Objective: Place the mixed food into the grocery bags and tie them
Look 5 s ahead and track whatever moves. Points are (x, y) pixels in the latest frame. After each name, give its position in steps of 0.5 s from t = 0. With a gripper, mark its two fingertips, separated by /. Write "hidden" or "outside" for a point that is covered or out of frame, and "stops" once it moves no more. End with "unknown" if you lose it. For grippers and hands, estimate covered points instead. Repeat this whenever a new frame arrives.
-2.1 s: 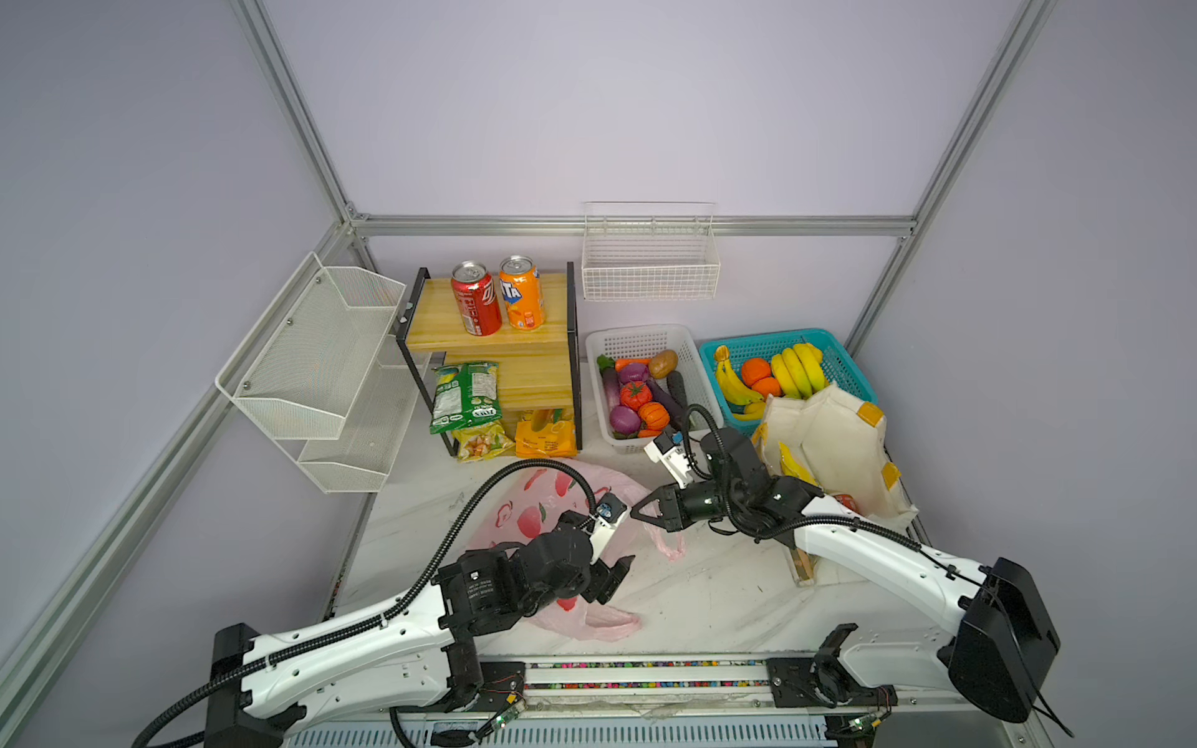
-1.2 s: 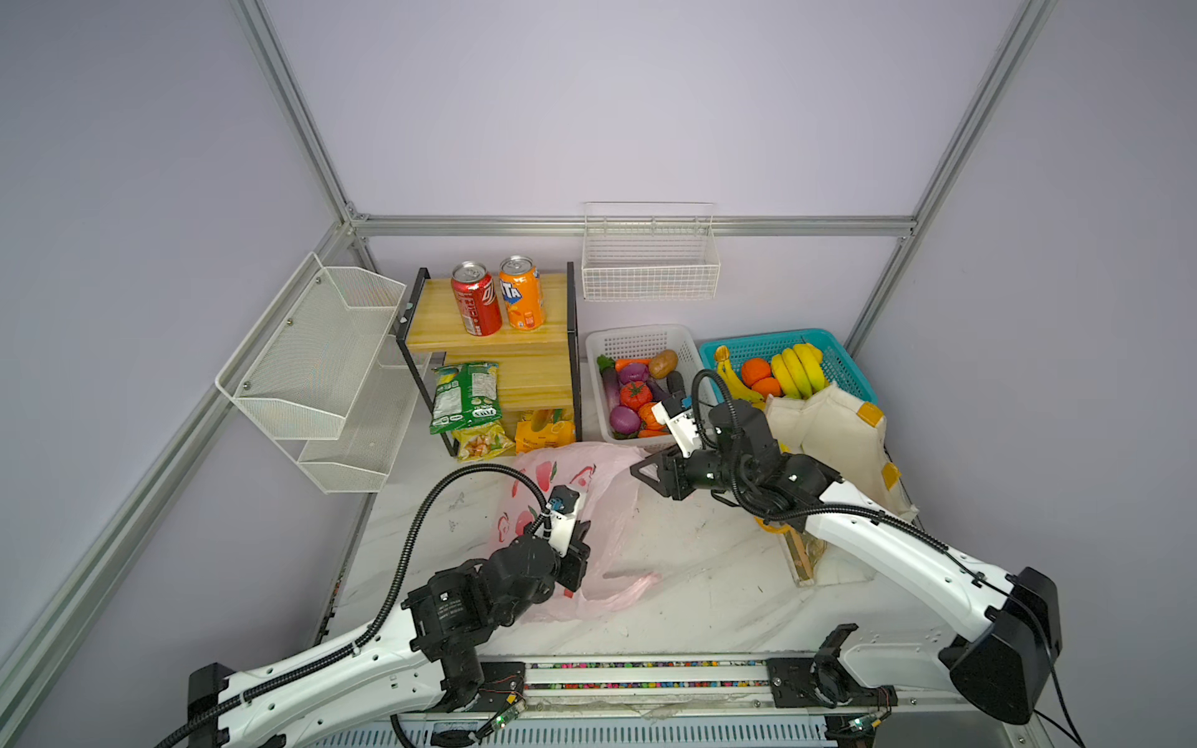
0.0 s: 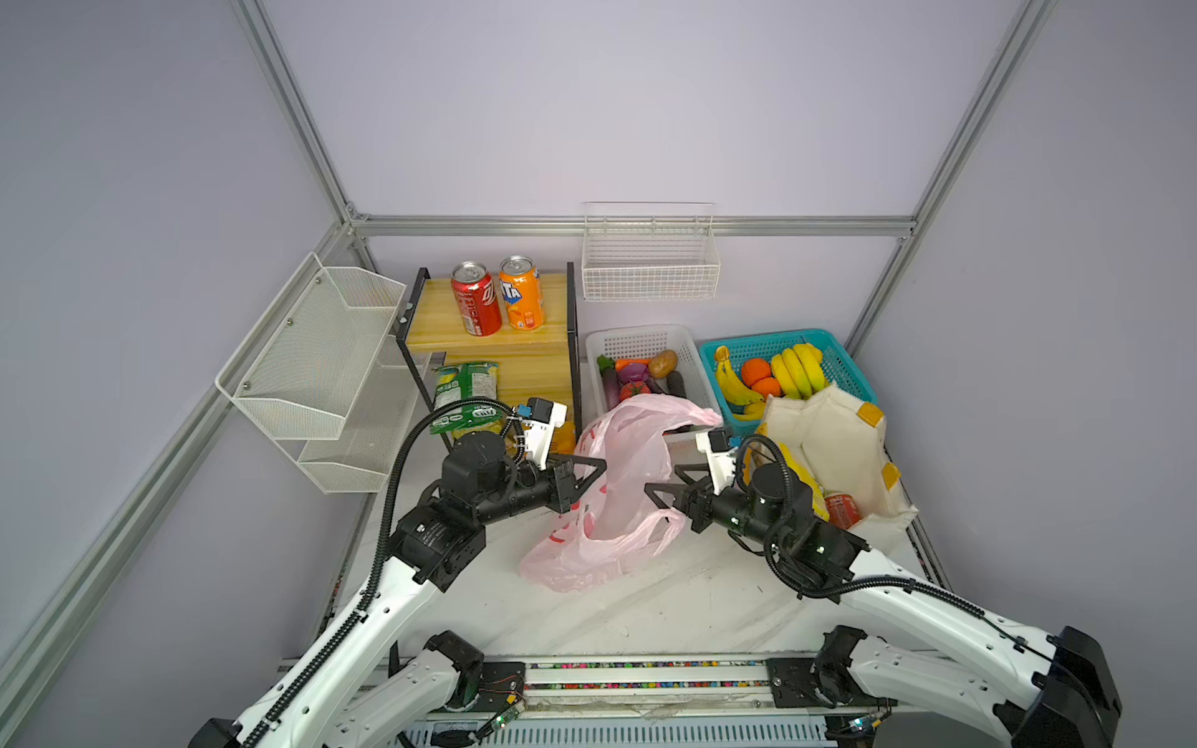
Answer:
pink plastic bag: (615, 496) (619, 494) (606, 503) (572, 492) (535, 499) (558, 486) (570, 480) (564, 484) (573, 480) (582, 479) (590, 487)
small orange pumpkin: hidden hidden (653, 415) (653, 415) (653, 415) (653, 415) (652, 415) (651, 415) (667, 412) (657, 425) (613, 465)
robot's left gripper: (605, 464)/(605, 464) (593, 468)/(594, 468) (559, 478)/(560, 478) (534, 467)/(534, 466) (526, 468)/(527, 468) (543, 463)/(544, 462) (546, 460)/(547, 459) (547, 458)/(548, 458) (552, 459)/(553, 459) (560, 458)/(561, 458) (576, 465)/(576, 465)
robot's right gripper: (648, 484)/(676, 467) (662, 454)/(668, 452) (668, 458)/(673, 457) (625, 472)/(650, 457) (652, 410)/(687, 402) (638, 411)/(673, 401) (640, 420)/(670, 410) (642, 418)/(663, 410) (653, 398)/(673, 392) (651, 444)/(667, 433) (609, 475)/(620, 461)

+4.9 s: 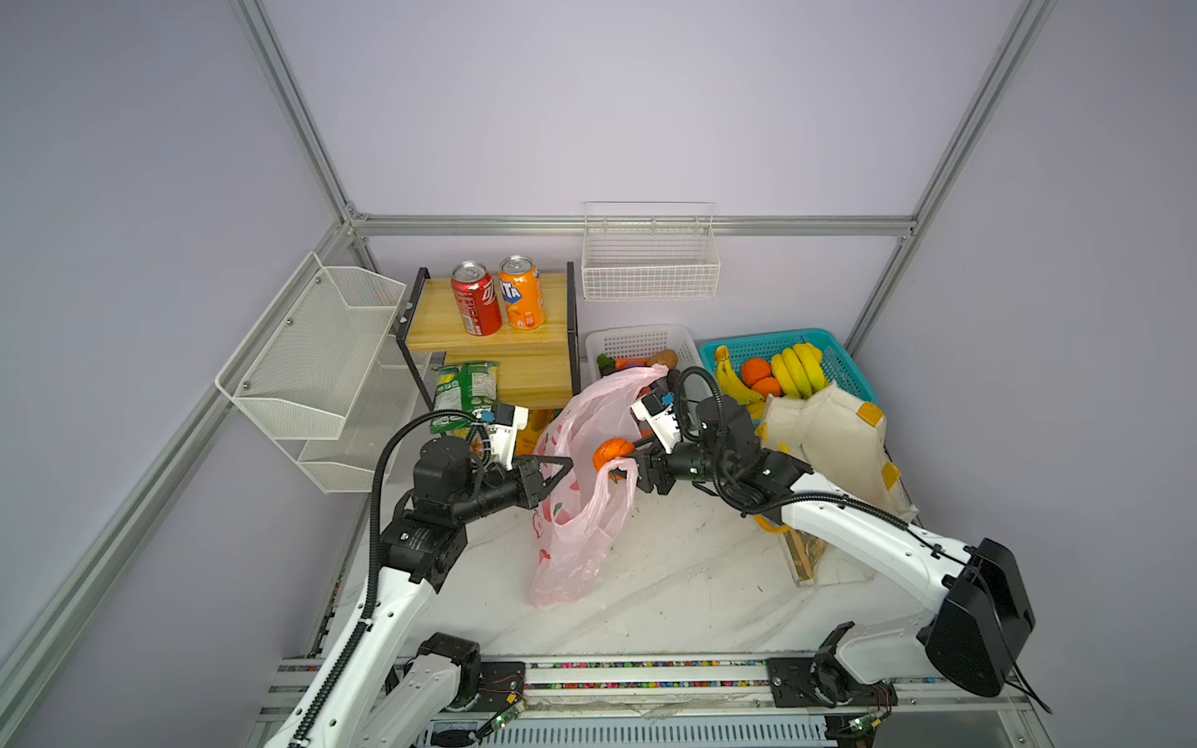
pink plastic bag: (585, 482) (591, 502) (585, 515) (581, 508) (565, 497) stops
robot's left gripper: (571, 463)/(572, 463) (592, 471)/(593, 471) (593, 473)/(594, 473) (560, 465)/(560, 465) (532, 463)/(533, 462) stops
robot's right gripper: (610, 466)/(621, 453) (599, 506)/(611, 487) (601, 510)/(622, 490) (619, 484)/(642, 460) (663, 432)/(688, 420) (634, 398)/(667, 392) (618, 396)/(649, 389) (619, 393)/(648, 386) (623, 392)/(648, 386) (632, 385)/(657, 379) (665, 415)/(690, 409)

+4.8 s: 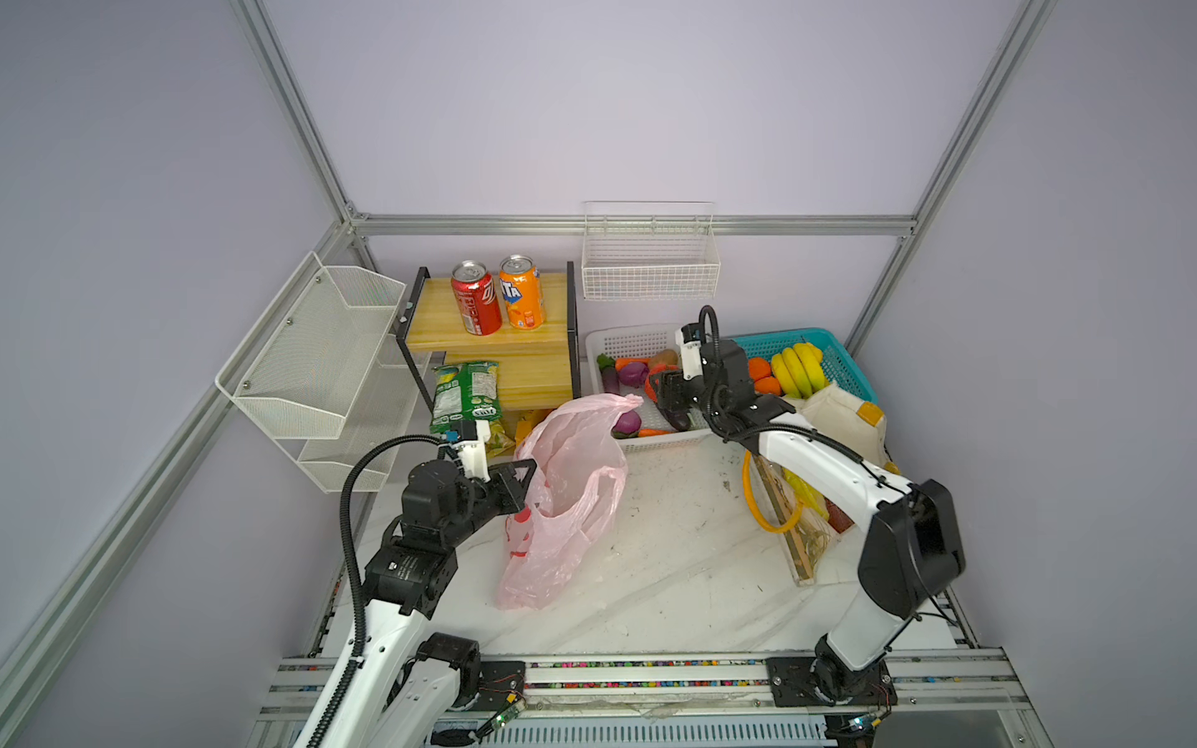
pink plastic bag: (563, 497) (561, 501) (560, 504) (544, 514) stops
red tomato: (660, 385) (621, 435) (582, 486) (563, 516) (560, 525) (554, 524) stops
purple onion: (625, 423) hidden hidden (625, 423) (625, 423) (625, 421) (625, 419) (633, 413) (643, 405) (653, 398) (633, 454)
robot's left gripper: (534, 464)/(535, 464) (543, 463)/(544, 463) (549, 465)/(549, 465) (552, 466)/(552, 466) (535, 468)/(535, 468) (517, 466)/(518, 466) (511, 469)/(511, 468) (511, 468)/(512, 468) (512, 467)/(513, 467) (519, 464)/(520, 463) (528, 457)/(528, 457)
robot's right gripper: (652, 380)/(679, 374) (626, 462)/(646, 448) (579, 489)/(597, 473) (559, 515)/(582, 492) (600, 487)/(624, 463) (635, 428)/(665, 417) (612, 415)/(642, 406) (608, 413)/(638, 404) (615, 410)/(641, 402) (633, 379)/(661, 372) (635, 486)/(659, 474)

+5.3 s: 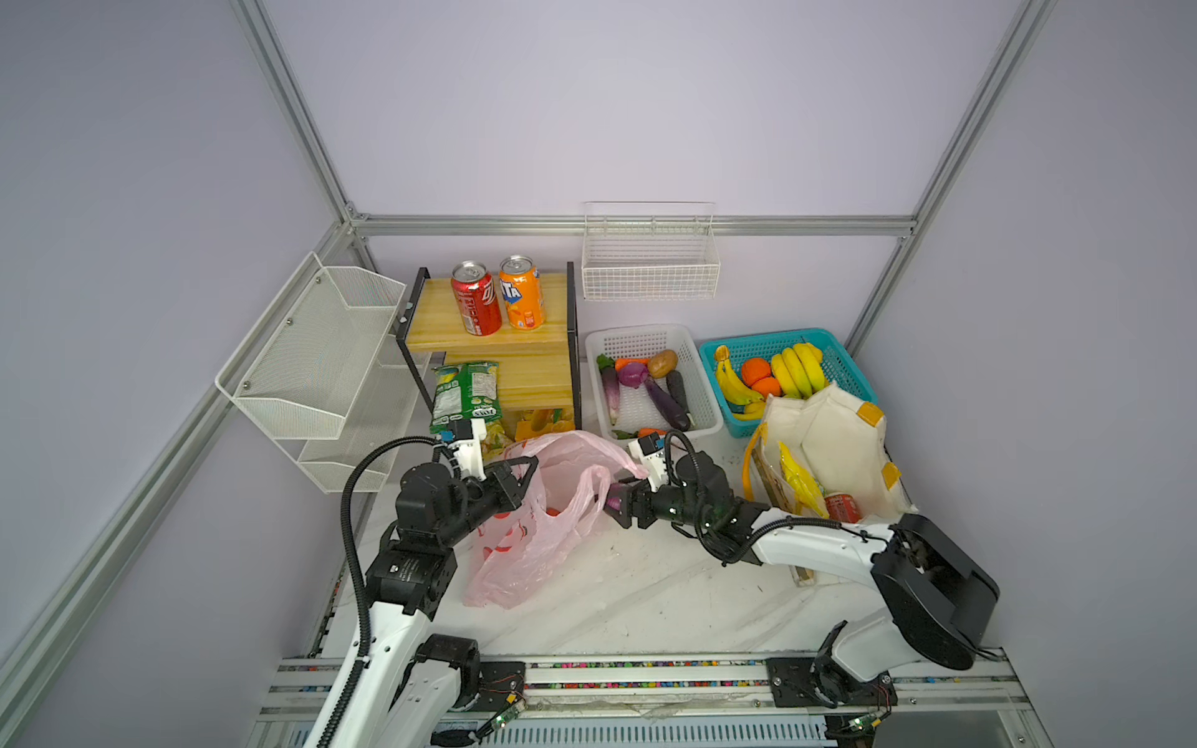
pink plastic bag: (546, 514) (547, 508) (556, 507) (570, 511) (581, 515) (578, 518) (574, 522) (570, 527) stops
red tomato: (550, 518) hidden hidden hidden (593, 520) hidden hidden hidden hidden hidden hidden
purple onion: (617, 497) (613, 481) (625, 476) (648, 479) (666, 481) hidden hidden hidden hidden hidden hidden
robot's left gripper: (536, 459)/(537, 459) (551, 460)/(551, 460) (577, 471)/(577, 471) (599, 474)/(599, 474) (590, 482)/(591, 482) (595, 488)/(596, 488) (599, 486)/(599, 487) (601, 486)/(601, 486) (595, 481)/(596, 481) (585, 473)/(585, 473) (585, 473)/(585, 473)
robot's right gripper: (597, 498)/(618, 485) (576, 474)/(599, 464) (617, 444)/(645, 435) (627, 462)/(656, 455) (648, 469)/(678, 460) (628, 446)/(658, 439) (599, 486)/(621, 469) (577, 488)/(601, 477) (578, 494)/(606, 483) (613, 500)/(636, 489) (630, 504)/(652, 503)

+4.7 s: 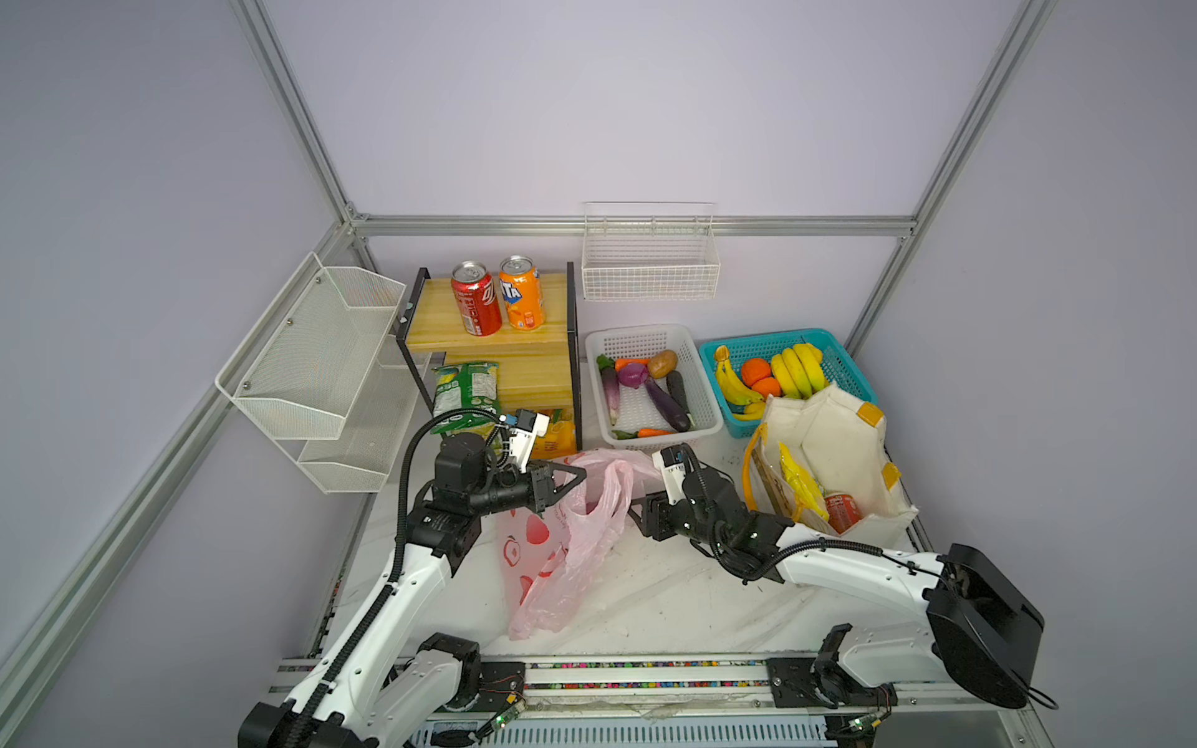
pink plastic bag: (565, 535) (565, 535) (563, 537) (591, 488) (589, 496) (578, 499) (565, 501) stops
robot's left gripper: (585, 473)/(585, 473) (585, 472)/(585, 473) (584, 471)/(584, 471) (541, 444)/(542, 444) (533, 450)/(534, 450) (502, 451)/(502, 451) (494, 451)/(495, 450) (497, 445)/(498, 445) stops
robot's right gripper: (627, 503)/(648, 497) (624, 507)/(647, 508) (621, 503)/(623, 503) (647, 457)/(647, 457) (634, 473)/(646, 469) (678, 417)/(705, 412) (652, 394)/(681, 390) (649, 396)/(676, 392) (660, 393)/(686, 390) (655, 391)/(678, 389) (655, 395)/(672, 393)

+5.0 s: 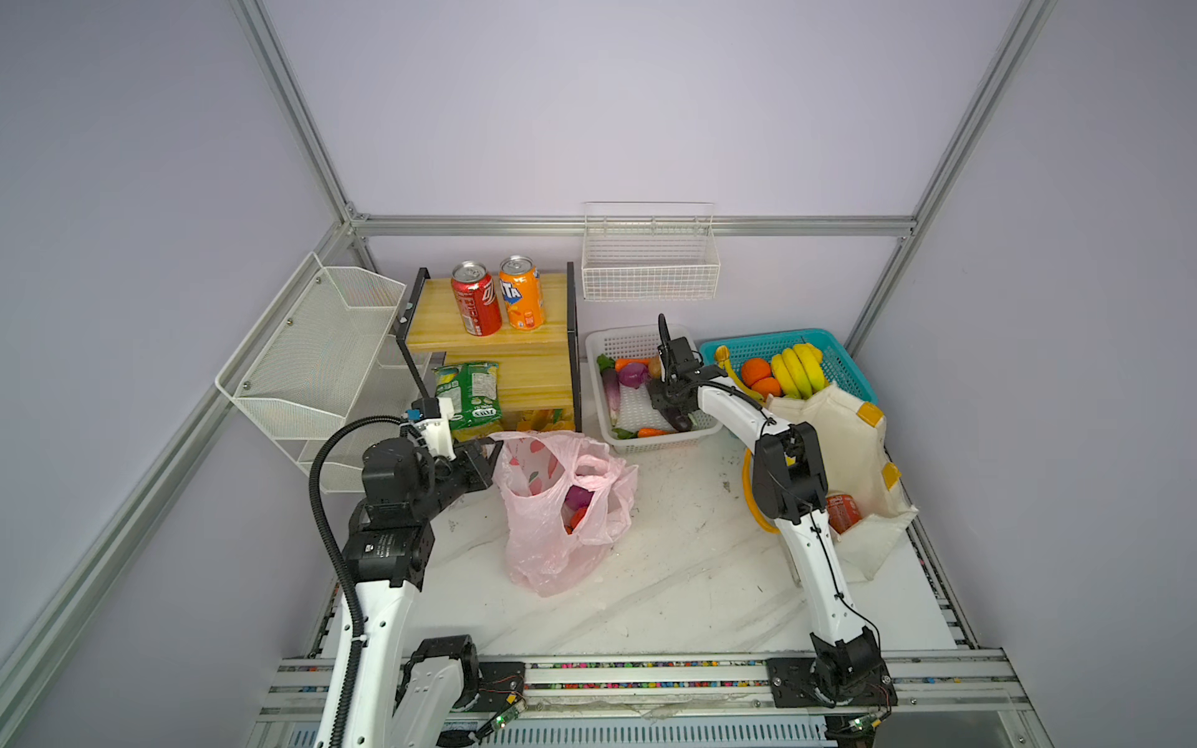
dark purple eggplant: (668, 406) (668, 406) (665, 406) (665, 397) (661, 364) (683, 398) (670, 512) (651, 533) (621, 486) (593, 462) (581, 467)
robot's right gripper: (655, 395)/(672, 393) (659, 405)/(680, 399) (652, 410)/(672, 402) (652, 400)/(667, 394) (647, 371)/(662, 365) (670, 420)/(684, 411) (665, 537)/(675, 525) (649, 556)/(658, 542) (605, 501)/(615, 485) (577, 462)/(589, 449) (561, 469)/(575, 459)

